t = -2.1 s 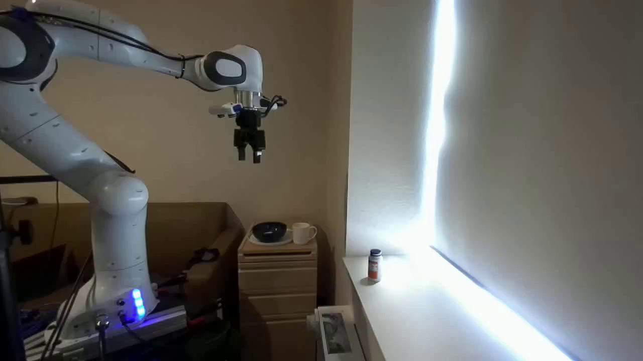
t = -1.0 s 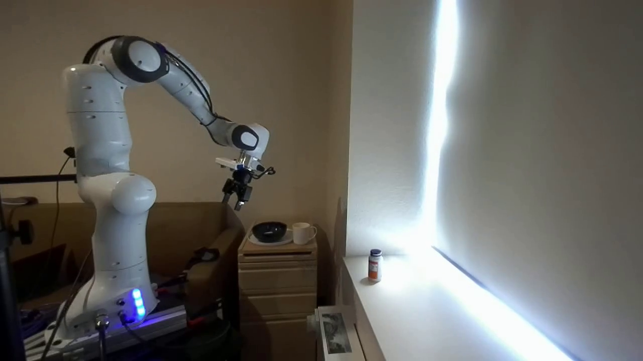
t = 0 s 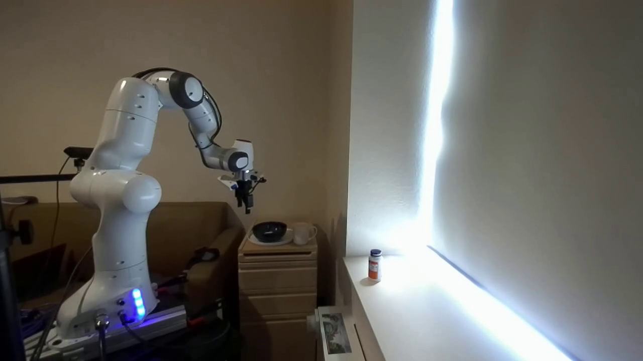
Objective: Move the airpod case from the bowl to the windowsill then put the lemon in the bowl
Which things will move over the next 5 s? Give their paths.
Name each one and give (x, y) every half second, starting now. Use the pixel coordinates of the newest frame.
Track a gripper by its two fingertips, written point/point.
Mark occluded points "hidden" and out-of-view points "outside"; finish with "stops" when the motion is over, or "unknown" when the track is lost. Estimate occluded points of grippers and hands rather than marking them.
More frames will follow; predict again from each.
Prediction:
gripper: (248, 213)/(240, 207) (254, 216)/(246, 210) (265, 220)/(259, 215) (268, 221)/(261, 216) (274, 229)/(268, 223) (271, 232)/(266, 225) (271, 238)/(266, 232) (271, 238)/(268, 233) (271, 237)/(268, 234) (271, 231)/(269, 227) (267, 213)/(264, 209)

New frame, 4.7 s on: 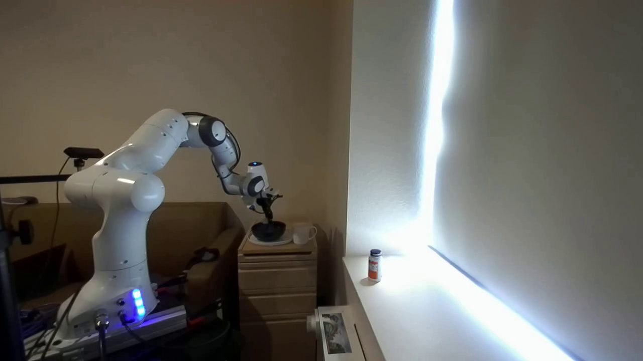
white airpod case: (268, 223) (264, 211) (262, 205) (291, 220) (313, 234) (338, 255) (369, 281) (370, 287) (384, 298) stops
gripper: (271, 223)/(268, 219) (266, 211)/(264, 208) (266, 206)/(266, 201) (290, 221)/(292, 216) (317, 242)/(323, 237) (334, 256)/(342, 250) (363, 285)/(375, 280) (364, 292)/(376, 288) (378, 302)/(392, 299) (379, 300)/(393, 298) (374, 299)/(400, 298)

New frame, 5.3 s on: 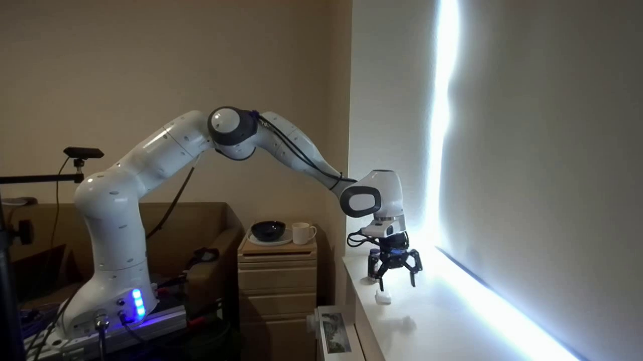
gripper: (384, 290)/(413, 285) (373, 260)/(396, 249) (362, 253)/(382, 241) (332, 229)/(342, 219) (320, 221)/(326, 211) (300, 220)/(303, 210) (300, 221)/(302, 211) (305, 226)/(309, 215) (308, 229)/(311, 218) (312, 233)/(315, 222) (313, 235)/(317, 224)

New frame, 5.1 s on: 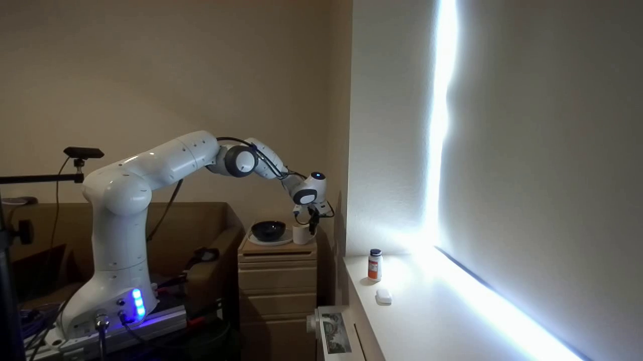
white mug: (302, 234) (302, 234) (303, 234) (303, 234) (303, 232) (304, 224) (295, 212) (285, 208) stops
gripper: (313, 235)/(317, 224) (312, 238)/(316, 227) (312, 239)/(315, 230) (315, 238)/(316, 233) (315, 236)/(315, 234) (317, 227)/(317, 225) (311, 205)/(310, 204) (290, 203)/(290, 203) (298, 201)/(297, 201) (300, 203)/(299, 203) (293, 198)/(291, 197)

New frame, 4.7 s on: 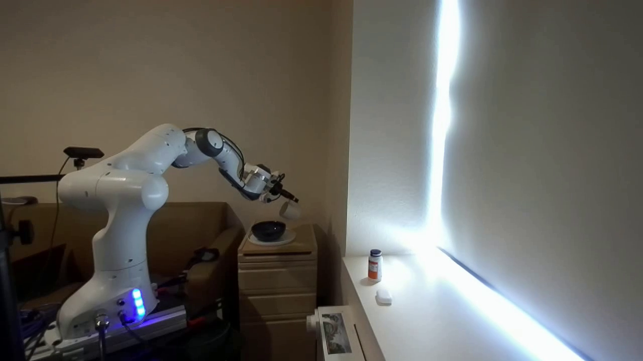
white mug: (290, 211) (286, 205) (280, 208) (279, 209) (278, 209) (282, 211) (284, 211) (284, 215) (281, 215) stops
gripper: (297, 201)/(296, 201) (292, 195)/(291, 195) (287, 199)/(286, 198) (283, 197)/(281, 195) (284, 200)/(283, 199) (288, 200)/(286, 200) (286, 201)/(284, 200) (284, 204)/(283, 204) (281, 205)/(280, 204) (279, 203)/(278, 203) (276, 201)/(275, 201)

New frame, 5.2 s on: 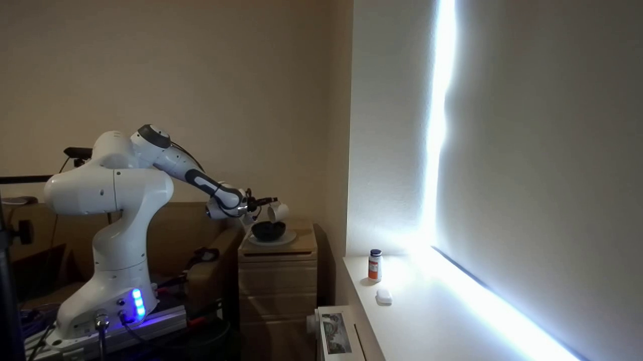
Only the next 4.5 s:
white mug: (278, 212) (275, 206) (275, 206) (276, 207) (282, 195) (291, 178) (302, 171) (310, 175) (312, 177) (313, 183)
gripper: (275, 200)/(274, 201) (271, 196)/(269, 196) (273, 195)/(272, 196) (274, 196)/(273, 196) (279, 191)/(277, 190) (290, 162)/(289, 161) (310, 160)/(309, 158) (318, 171)/(317, 168) (318, 173)/(318, 170) (322, 180)/(322, 177)

